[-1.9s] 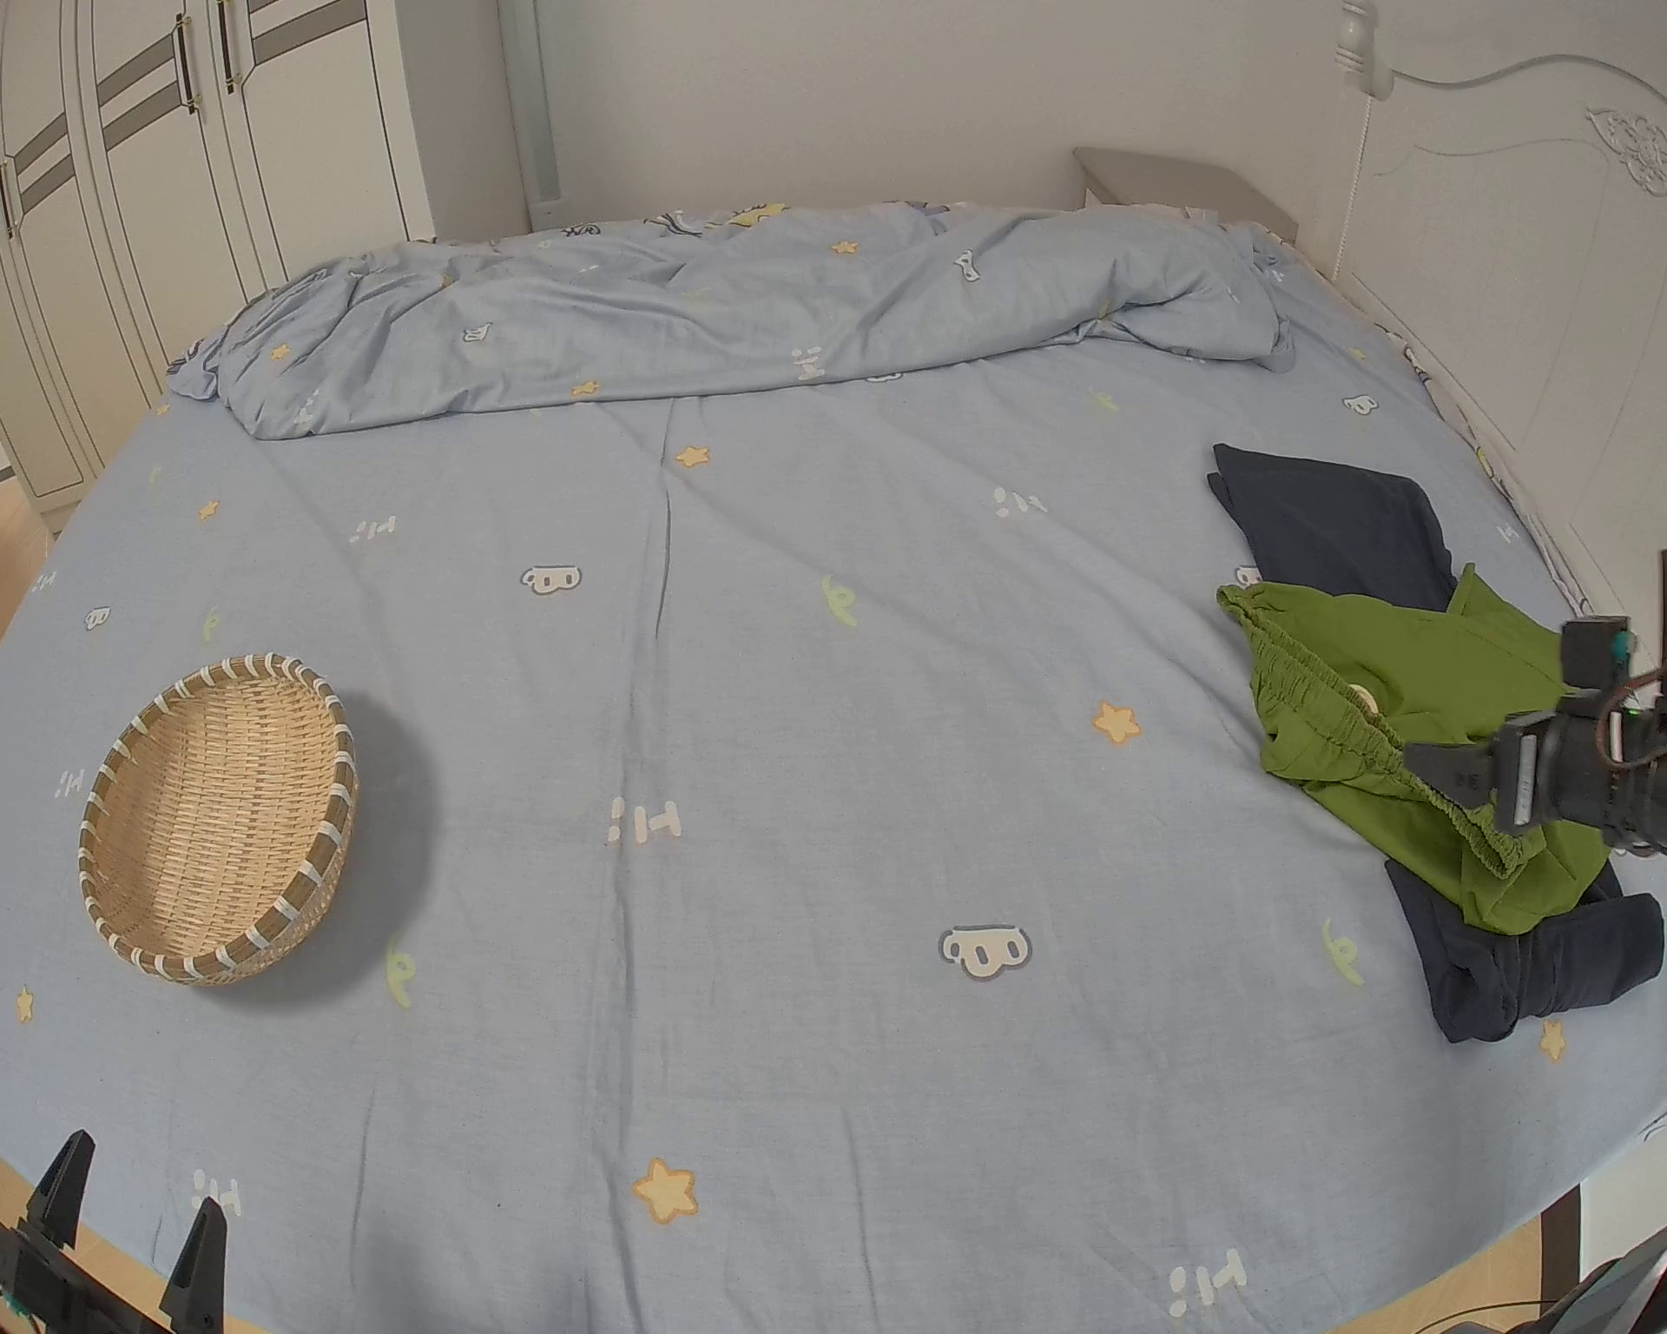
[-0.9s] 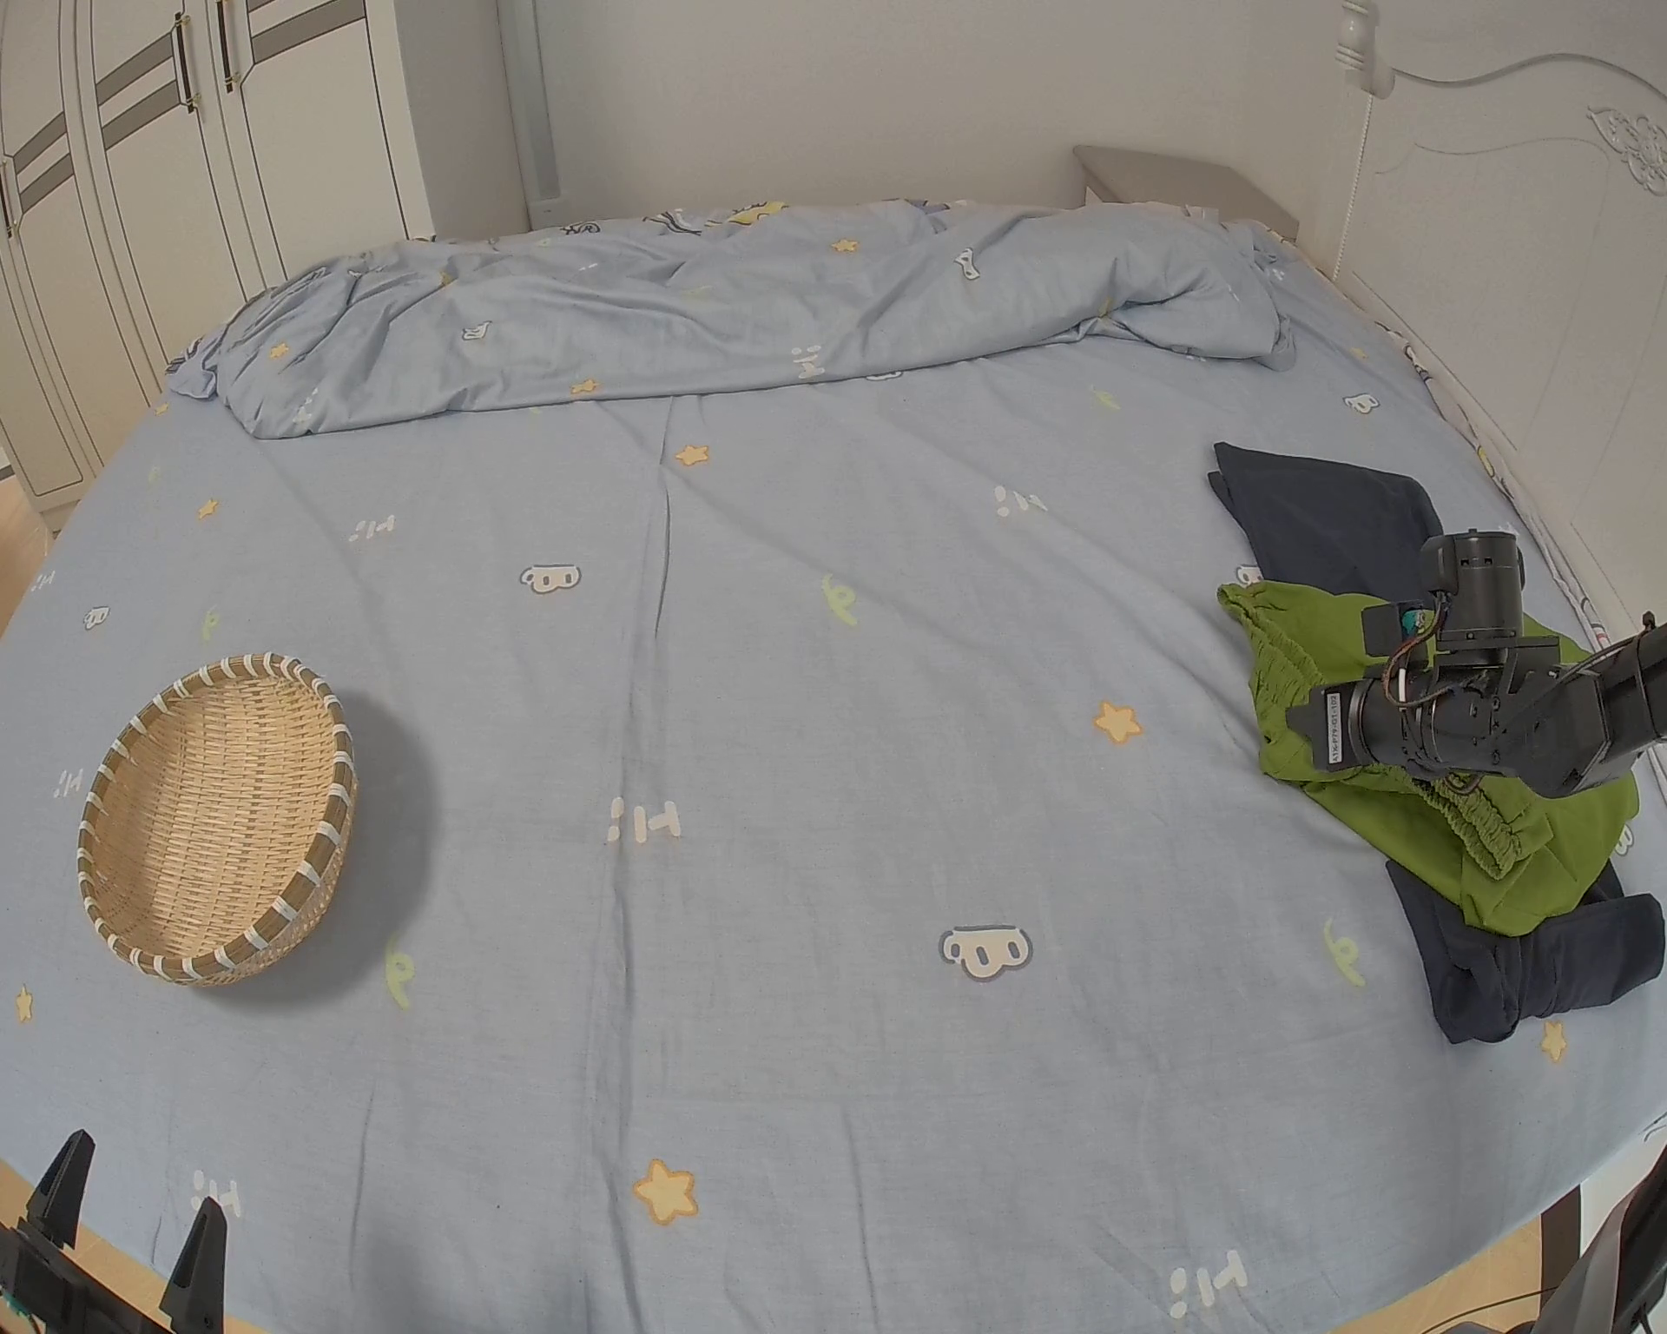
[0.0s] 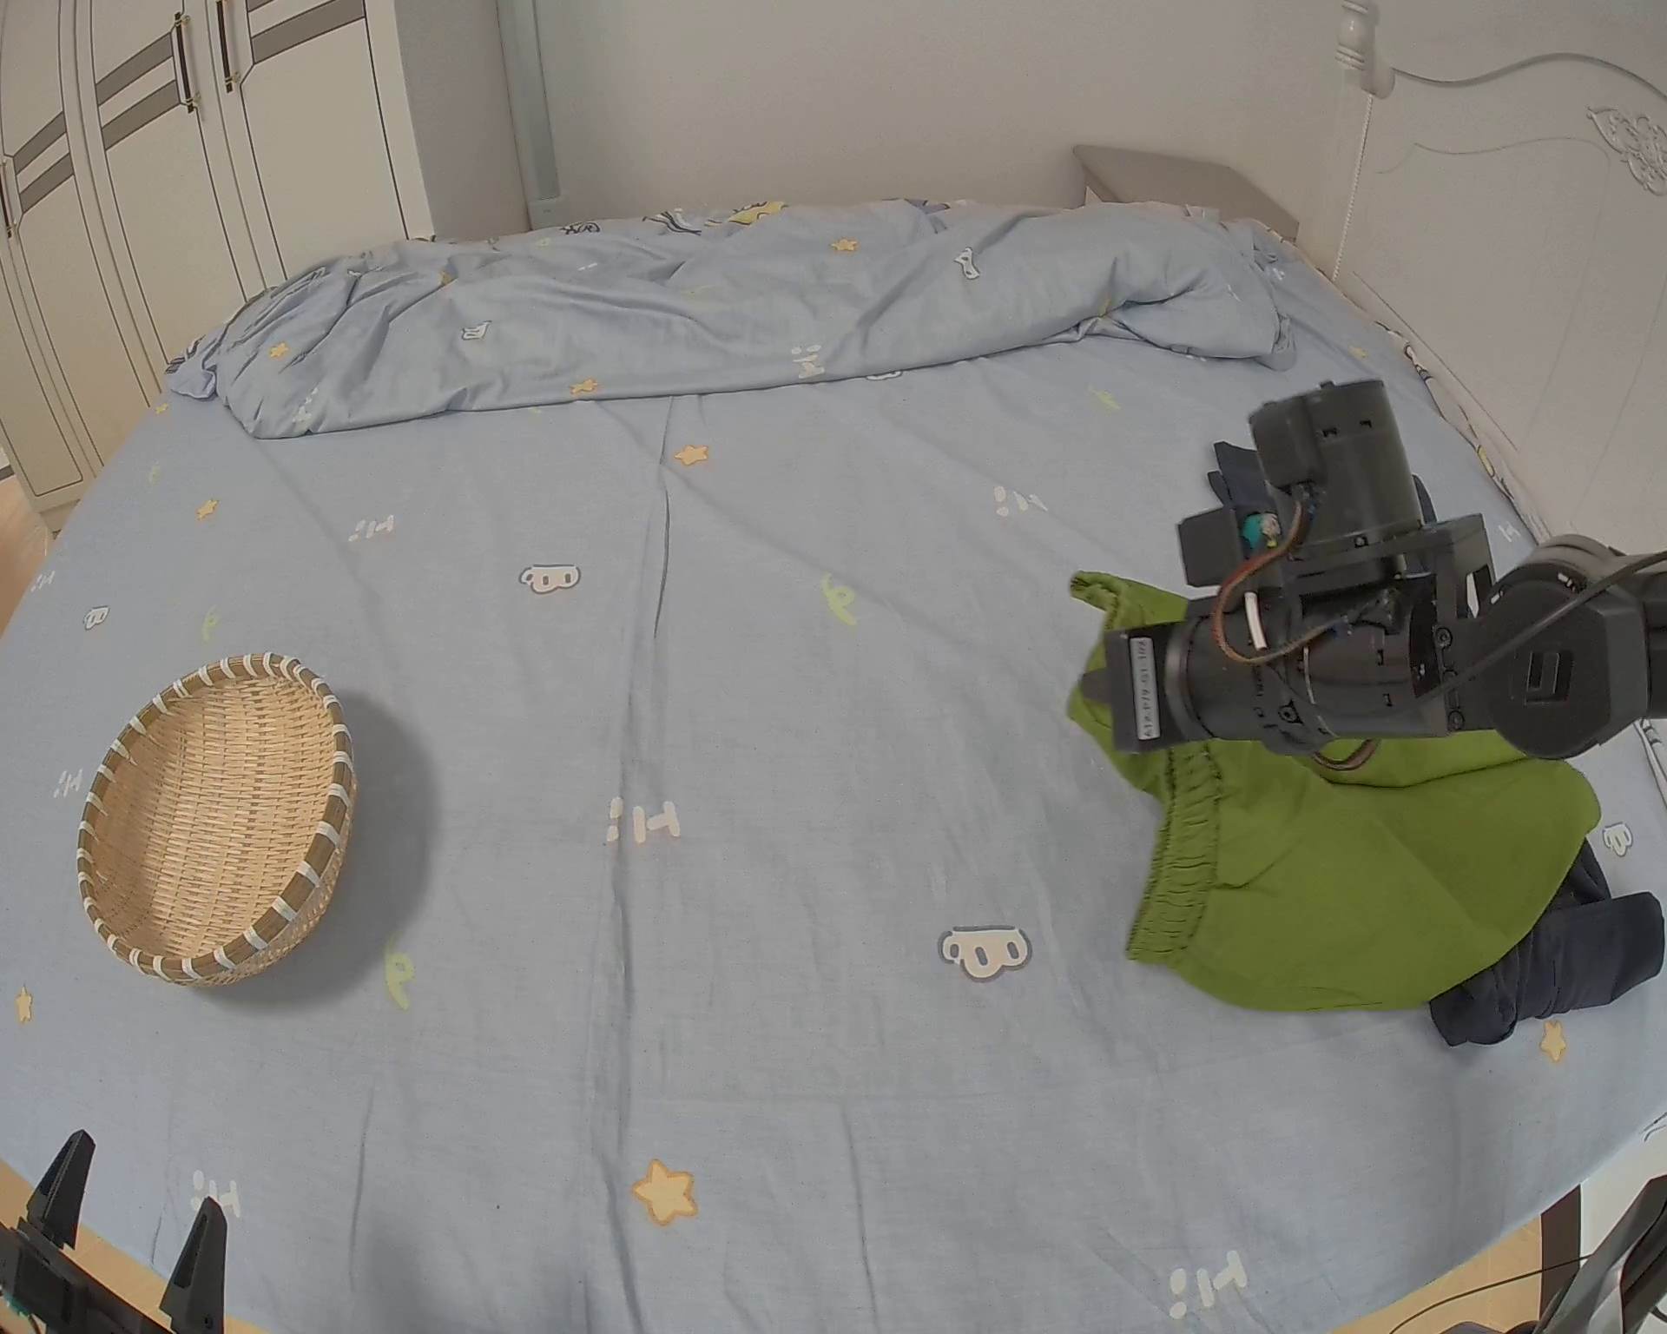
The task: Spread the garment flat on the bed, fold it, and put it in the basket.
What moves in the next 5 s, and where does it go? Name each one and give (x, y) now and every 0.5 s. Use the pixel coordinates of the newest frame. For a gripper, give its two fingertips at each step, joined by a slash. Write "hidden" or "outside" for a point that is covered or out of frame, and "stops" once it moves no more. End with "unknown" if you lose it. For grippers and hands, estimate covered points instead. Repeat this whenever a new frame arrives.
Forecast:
green drawstring shorts: (1328, 818) (1175, 859) (1022, 901) (961, 917) (961, 917) (961, 917) (961, 917) (961, 917) (960, 920) stops
robot's left gripper: (86, 1128)/(207, 1193) (86, 1128)/(207, 1193) (86, 1127)/(207, 1193) (75, 1118)/(189, 1183) (64, 987)/(94, 1049) (388, 984)/(503, 1000) (528, 1025)/(639, 1042) (576, 968)/(686, 969) (648, 1016)/(764, 1013) (646, 1094)/(765, 1106) (672, 1125)/(755, 1138)
robot's right gripper: (1076, 681)/(1091, 679) (707, 642)/(729, 640) (593, 764)/(740, 729) (628, 846)/(806, 789) (812, 805)/(980, 782) (1090, 766)/(1213, 785) (1245, 713)/(1335, 764) (1255, 715)/(1343, 766) stops

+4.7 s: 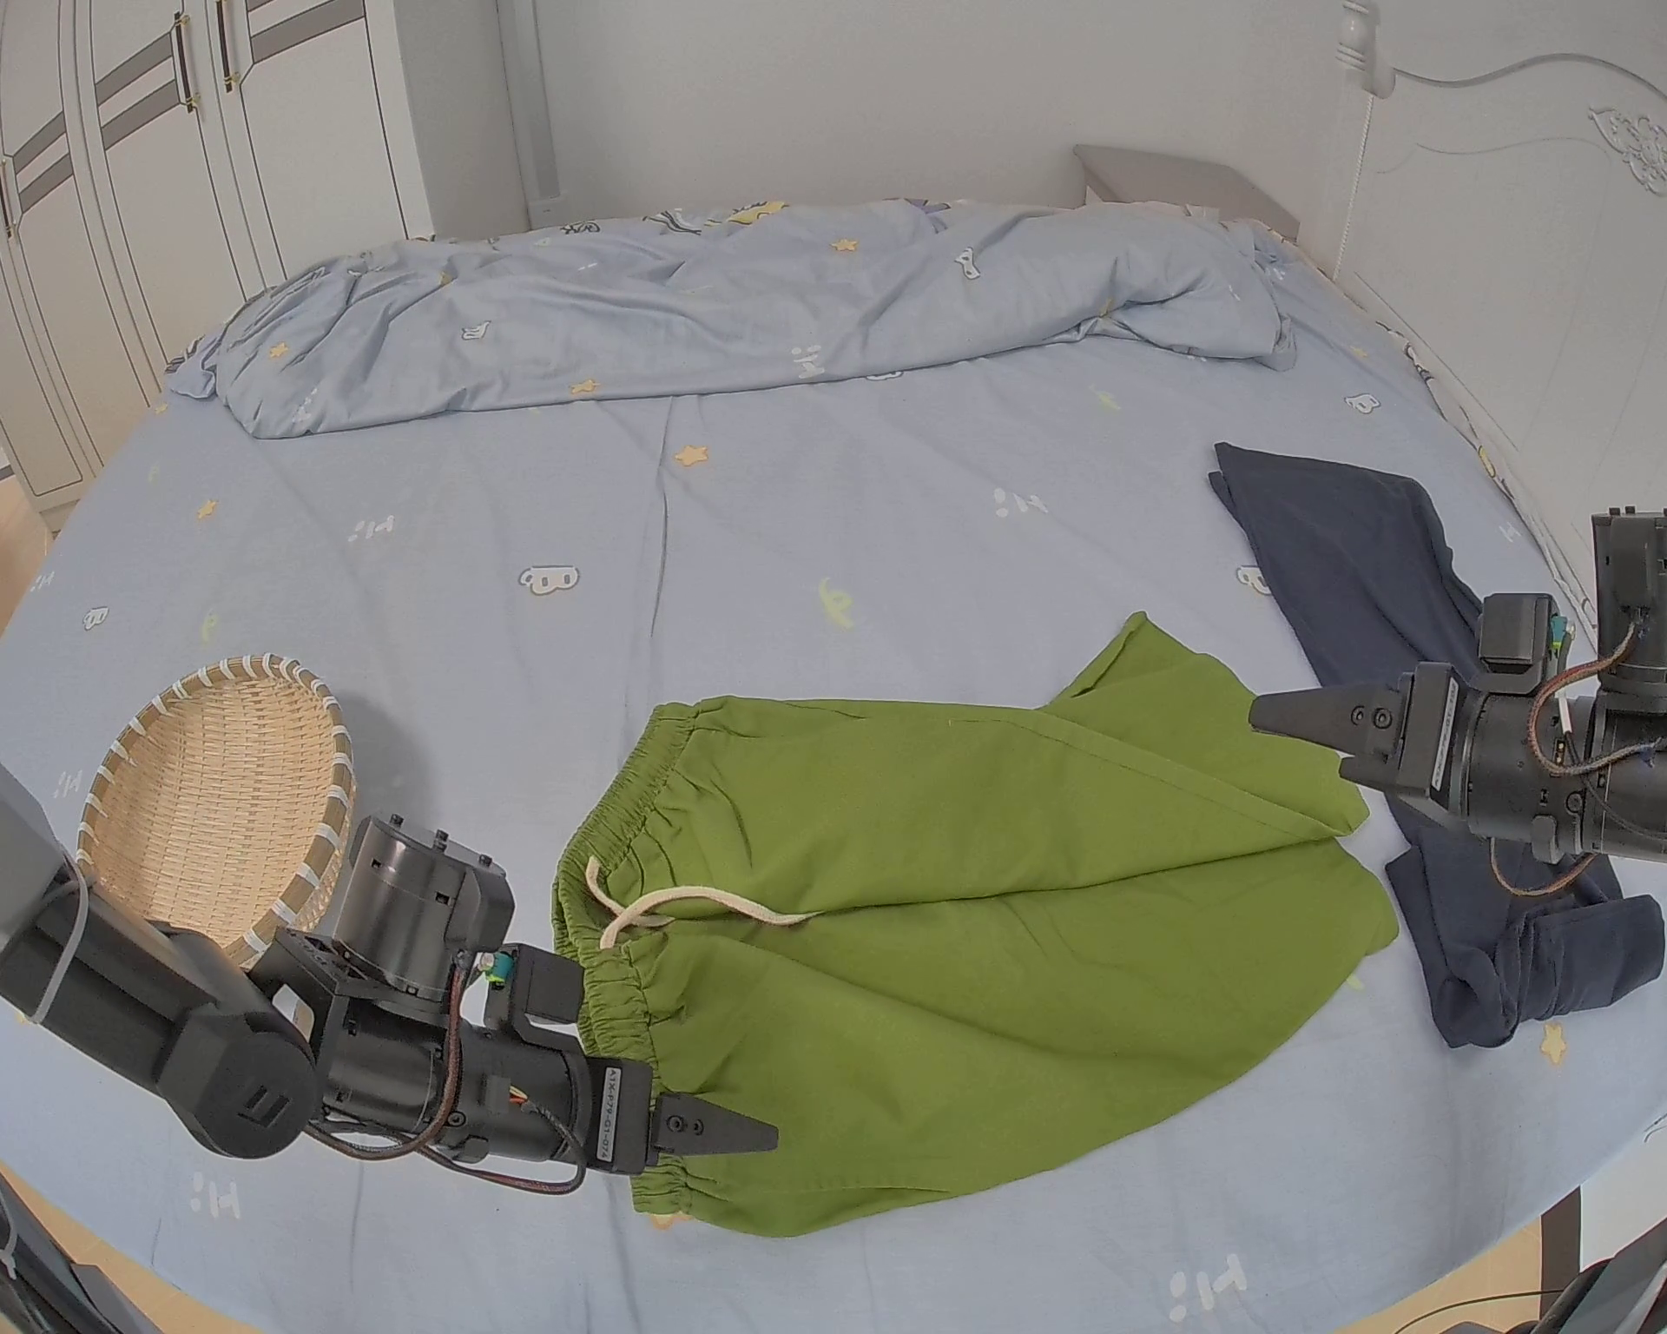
green drawstring shorts: (959, 925) (947, 929) (935, 932) (903, 939) (896, 941) (896, 941) (896, 941) (898, 942) (901, 1008) (905, 1045) (906, 1051)
robot's left gripper: (654, 1108)/(774, 1124) (693, 1131)/(704, 1133) (594, 1126)/(606, 1128) (505, 1107)/(515, 1108) (504, 1108)/(515, 1109) (506, 1110)/(516, 1111) (505, 1110)/(516, 1112) (503, 1108)/(513, 1109) (481, 1166)/(492, 1169) (471, 1204)/(482, 1208) (431, 1183)/(534, 1220)
robot's right gripper: (1259, 714)/(1346, 765) (1264, 709)/(1351, 761) (1301, 770)/(1380, 820) (1308, 885)/(1369, 925) (1295, 969)/(1359, 998) (1274, 1001)/(1331, 1033) (1288, 1006)/(1329, 1032) (1328, 1011)/(1332, 1014) (1362, 1092)/(1367, 1093) (1357, 1167)/(1362, 1167) (1323, 1171)/(1392, 1169)

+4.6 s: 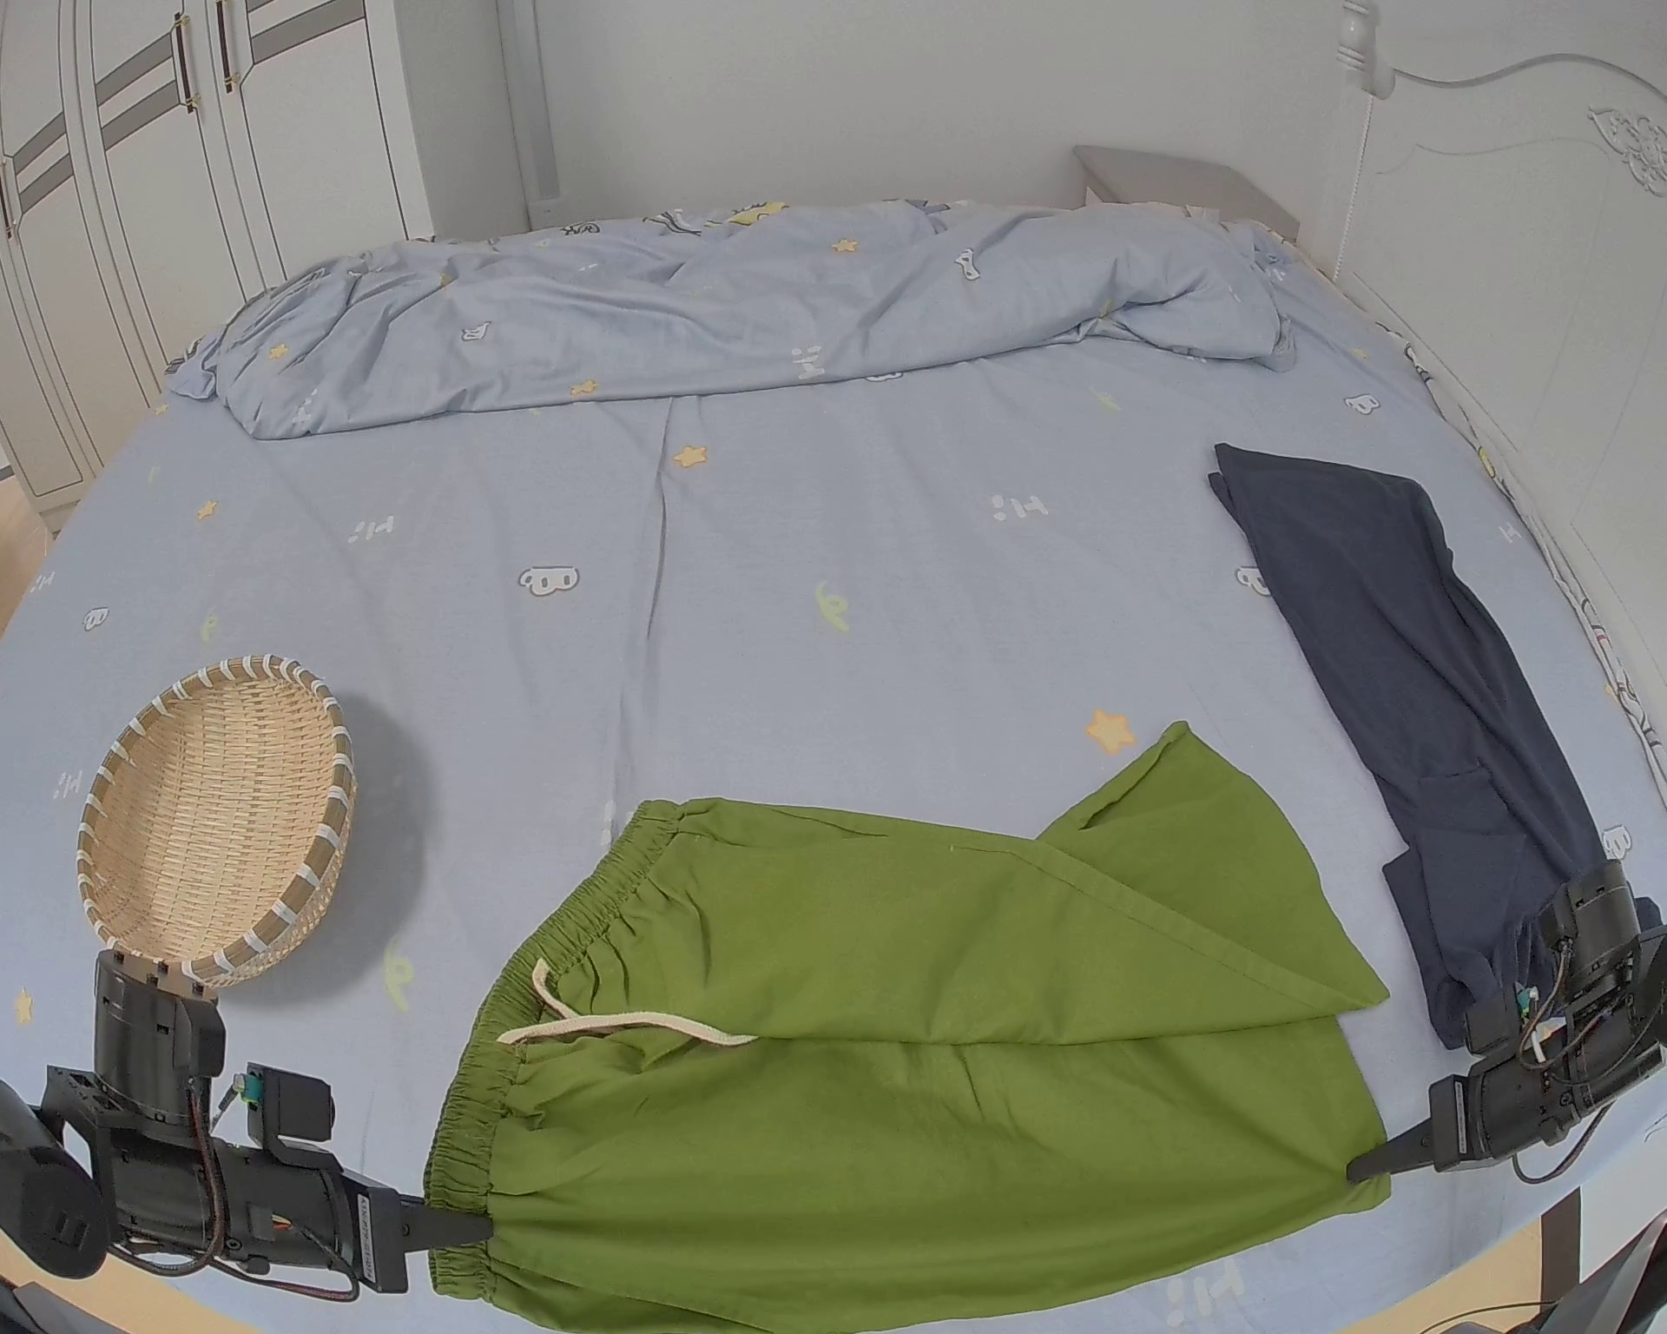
robot's left gripper: (471, 1206)/(486, 1211) (419, 1158)/(520, 1189) (418, 819)/(514, 797) (579, 764)/(679, 740) (630, 801)/(732, 783) (635, 822)/(736, 805) (672, 833)/(682, 831) (616, 774)/(627, 772) (542, 740)/(553, 738) stops
robot's right gripper: (1355, 1172)/(1362, 1172) (1330, 1152)/(1399, 1151) (1384, 865)/(1447, 890) (1352, 819)/(1418, 846) (1341, 840)/(1407, 867) (1339, 844)/(1406, 870) (1338, 851)/(1404, 876) (1340, 828)/(1407, 853) (1313, 785)/(1380, 809) (1283, 843)/(1335, 856) (1299, 854)/(1347, 855)

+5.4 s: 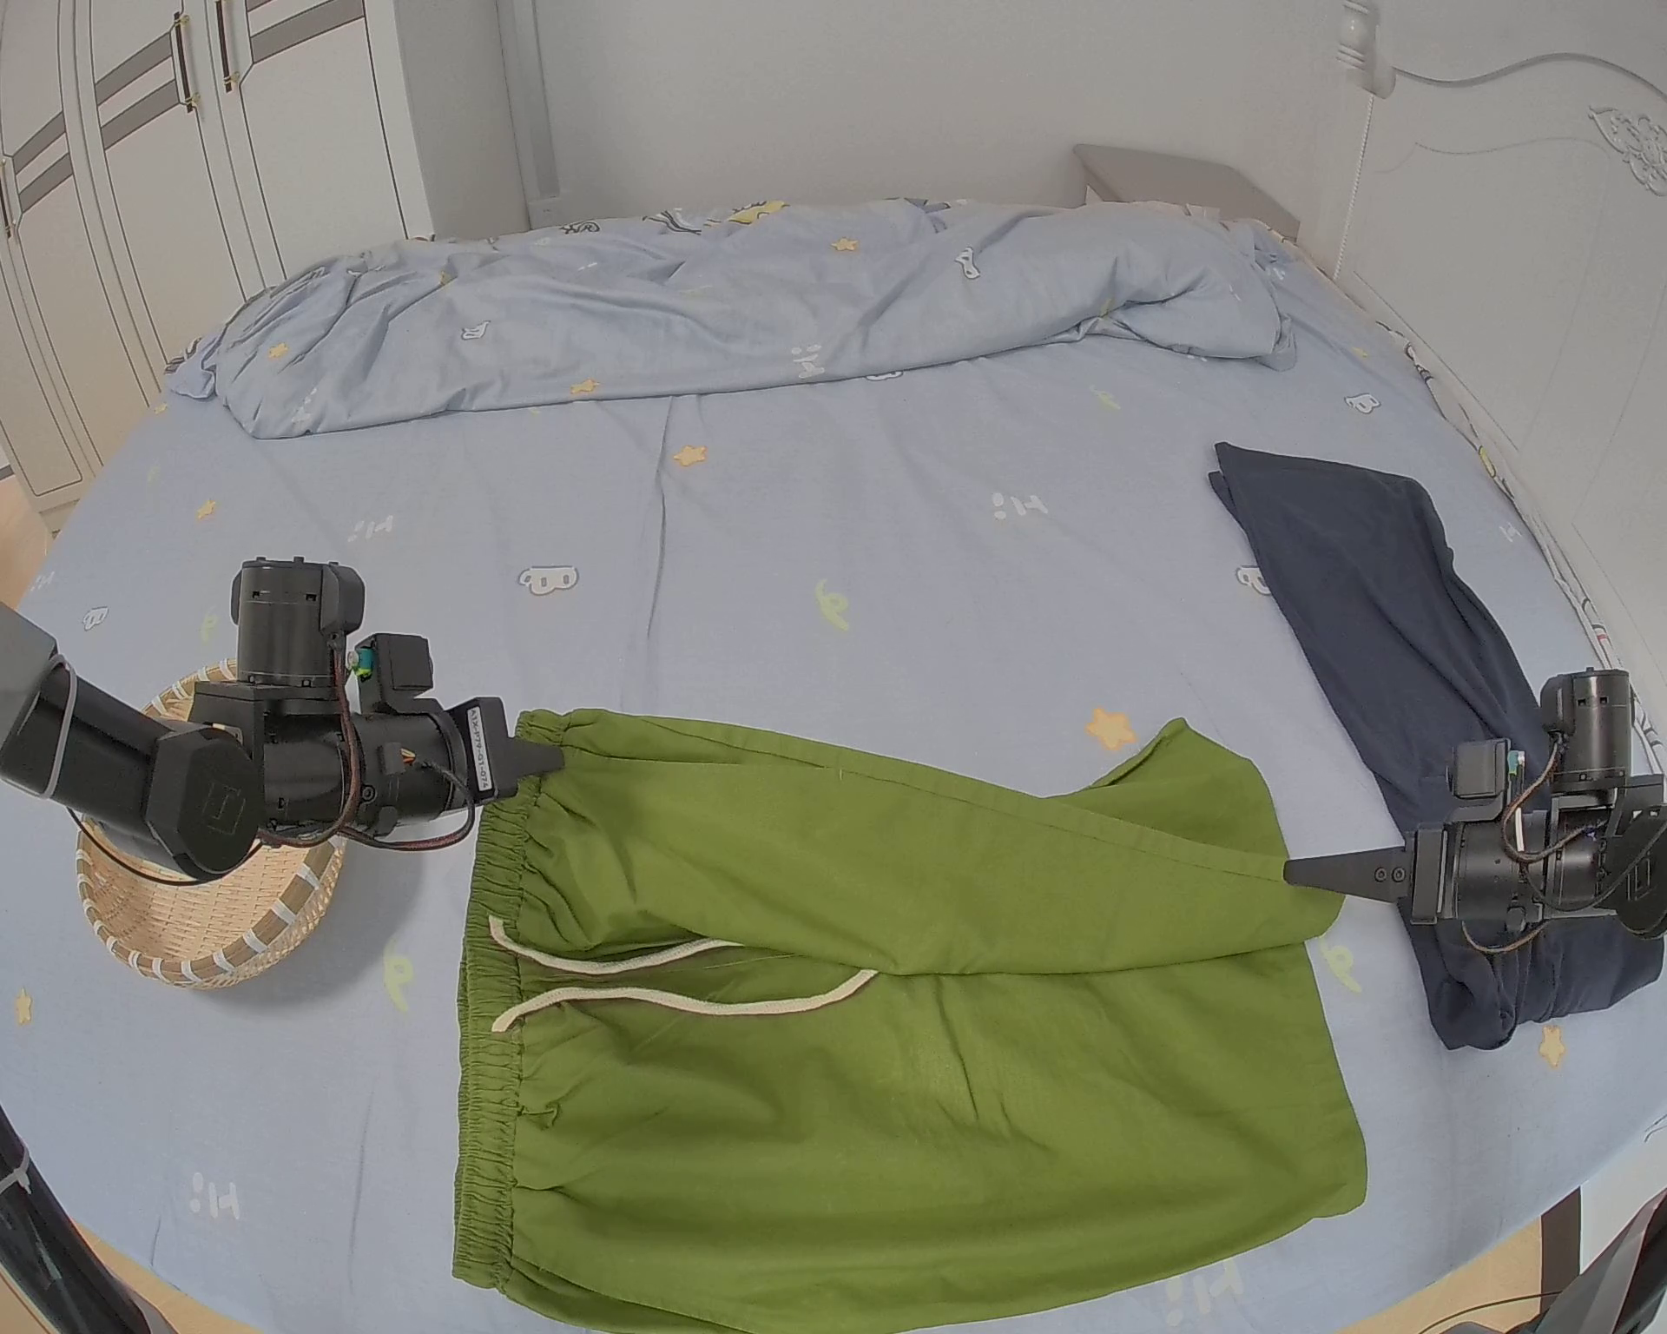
green drawstring shorts: (888, 1024) (888, 1024) (886, 1021) (888, 1021) (895, 1010) (900, 986) (904, 950) (899, 934) (897, 928) (898, 935) (900, 942)
robot's left gripper: (545, 747)/(555, 744) (546, 747)/(556, 744) (536, 743)/(546, 740) (528, 736)/(538, 733) (525, 731)/(535, 728) (513, 727)/(522, 724) (480, 705)/(490, 702) (462, 687)/(472, 684) (470, 682)/(480, 679) (443, 688)/(538, 664) (437, 720)/(538, 698)
robot's right gripper: (1290, 873)/(1338, 869) (1308, 892)/(1320, 891) (1315, 879)/(1319, 878) (1376, 868)/(1378, 866) (1426, 823)/(1427, 821) (1347, 694)/(1353, 694) (1243, 570)/(1251, 570) (1185, 515)/(1194, 515) (1159, 527)/(1167, 527) (1122, 554)/(1200, 551) (1148, 564)/(1243, 569)

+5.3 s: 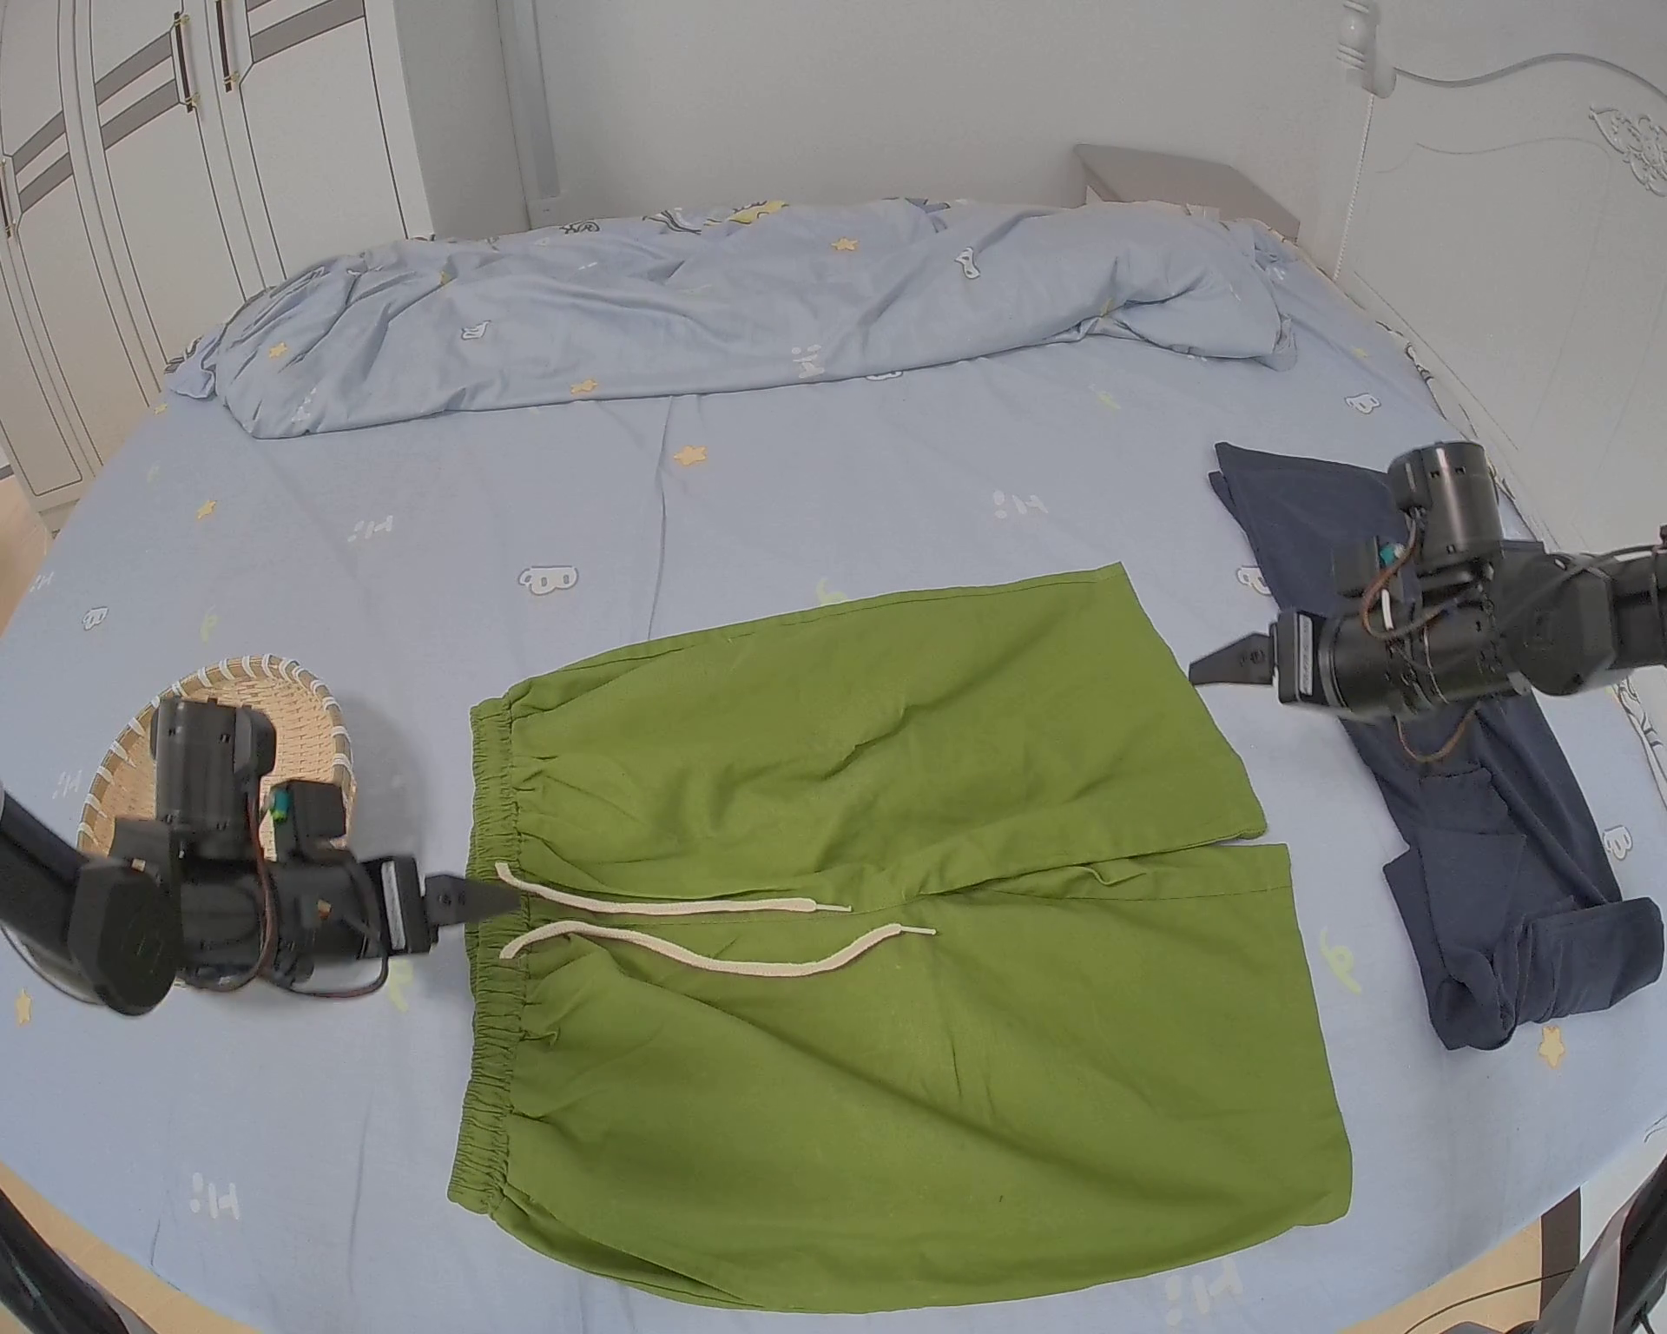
robot's left gripper: (413, 898)/(515, 883) (412, 1130)/(504, 1136) (442, 1172)/(530, 1173) (473, 1171)/(559, 1170) (503, 1177)/(511, 1177) (465, 1188)/(472, 1188) stops
robot's right gripper: (1195, 674)/(1290, 692) (1279, 841)/(1365, 870) (1305, 823)/(1388, 854) (1306, 822)/(1389, 853) (1308, 828)/(1391, 859) (1308, 976)/(1390, 989) (1296, 1232)/(1368, 1214) (1255, 1236)/(1328, 1218) (1239, 1234)/(1309, 1217) (1288, 1220)/(1294, 1219) (1316, 1257)/(1321, 1255)

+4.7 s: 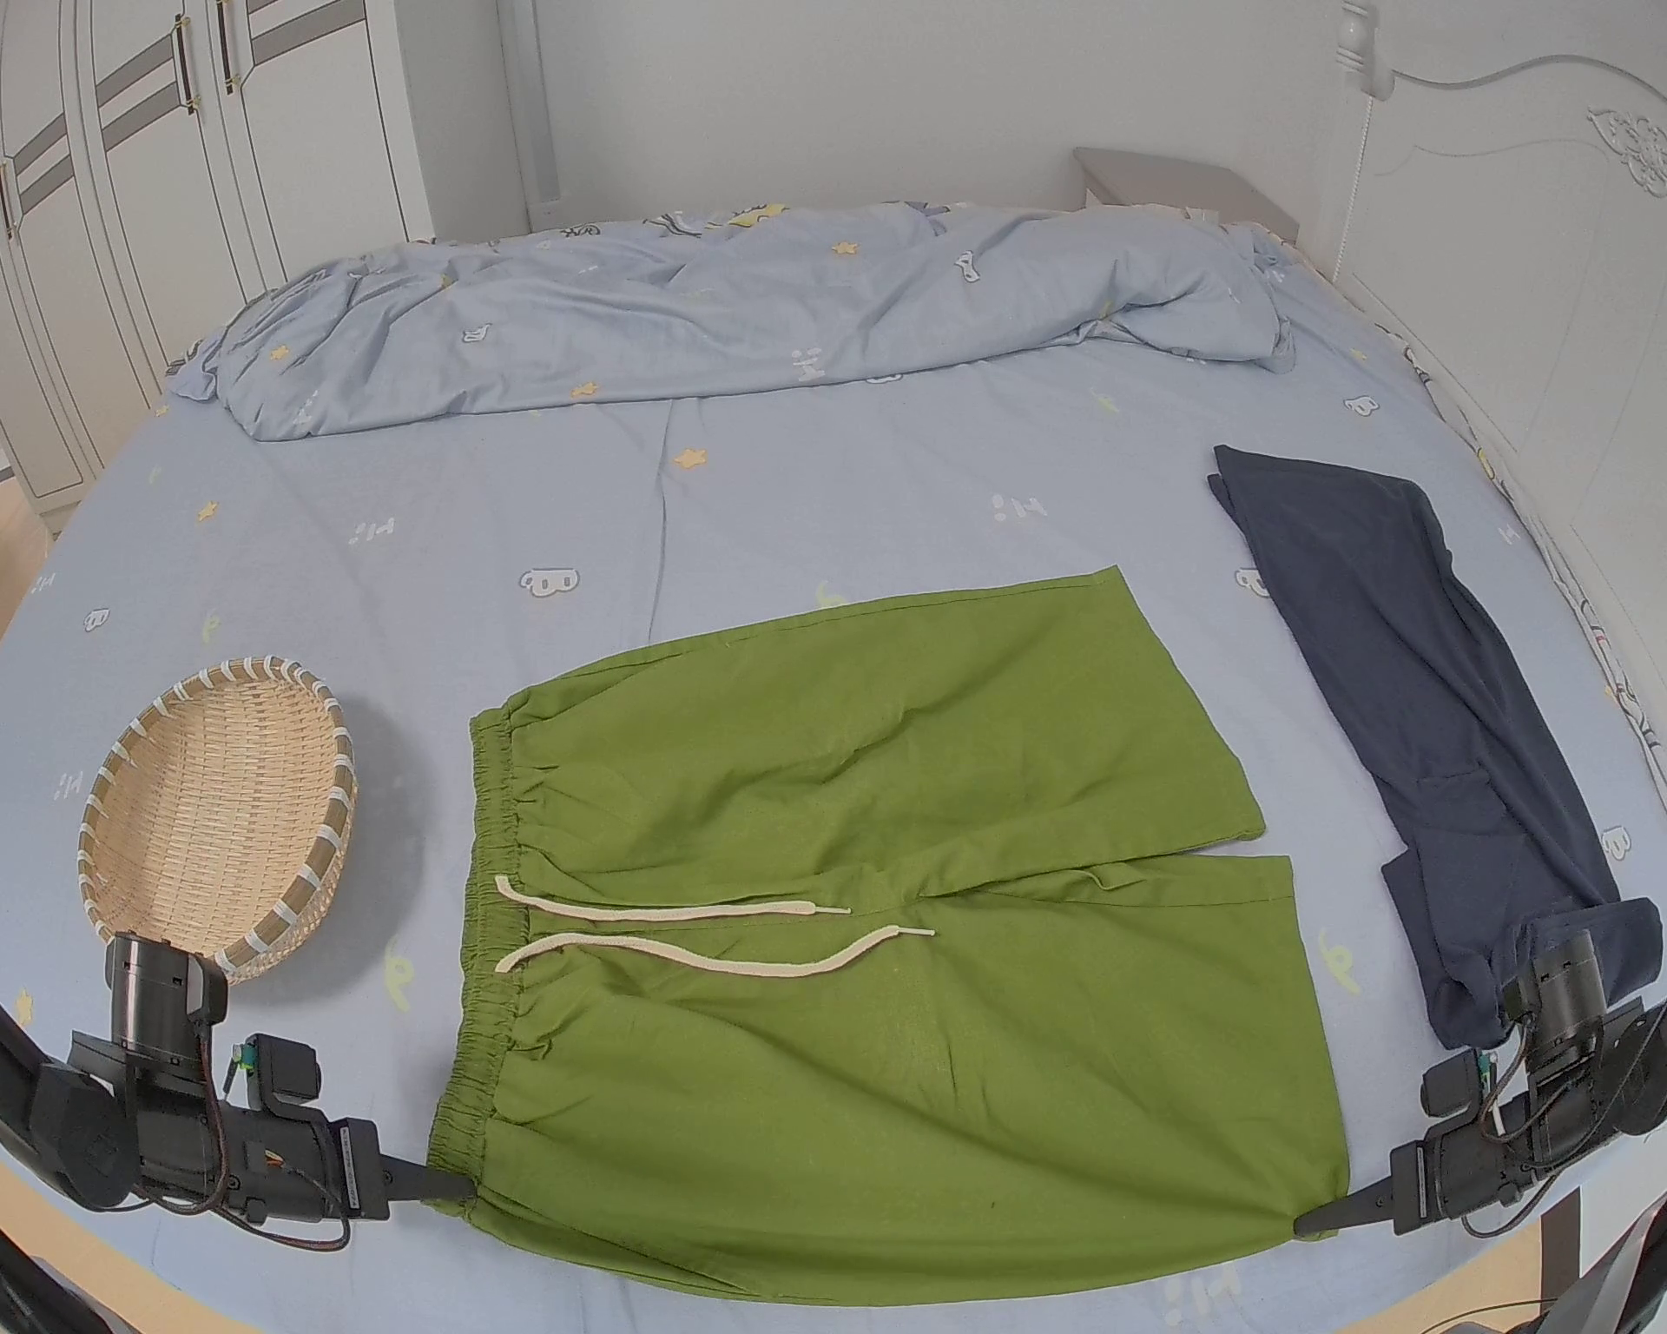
green drawstring shorts: (896, 948) (899, 954) (892, 883) (899, 763) (860, 732) (865, 745) (878, 738) (878, 739) (868, 745) stops
robot's left gripper: (457, 1173)/(465, 1172) (451, 1174)/(459, 1174) (429, 1063)/(437, 1060) (404, 768)/(411, 760) (421, 721)/(427, 712) (445, 731)/(452, 723) (449, 729)/(456, 721) (447, 713)/(453, 705) (451, 718)/(458, 710) (438, 740)/(485, 685) (479, 764)/(554, 682)
robot's right gripper: (1303, 1225)/(1309, 1225) (1322, 1247)/(1328, 1245) (1373, 987)/(1379, 986) (1315, 589)/(1324, 592) (1178, 537)/(1187, 540) (1192, 562)/(1201, 564) (1256, 535)/(1265, 539) (1224, 528)/(1233, 531) (1195, 577)/(1204, 579) (1167, 584)/(1216, 596) (1141, 589)/(1246, 615)

